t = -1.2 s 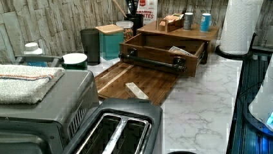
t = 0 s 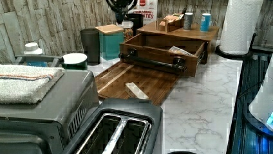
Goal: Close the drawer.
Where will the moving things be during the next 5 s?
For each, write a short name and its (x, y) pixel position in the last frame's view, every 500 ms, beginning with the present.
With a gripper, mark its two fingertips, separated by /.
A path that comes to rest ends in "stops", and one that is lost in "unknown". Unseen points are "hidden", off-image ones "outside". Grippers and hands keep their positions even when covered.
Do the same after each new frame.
wooden drawer with metal handle: (161, 55) (161, 55) (161, 55) (161, 55) (161, 55) (161, 55) (163, 53) (167, 50) (170, 48) (172, 46) (173, 46)
black robot gripper: (119, 24)/(121, 23) (123, 47)/(125, 46) (130, 64)/(132, 63) (133, 72)/(135, 71) (136, 71)/(139, 70) (141, 69)/(143, 68) (145, 65)/(147, 64) (150, 60)/(153, 59) (154, 56)/(157, 55) (158, 53)/(160, 52) (159, 52)/(161, 51)

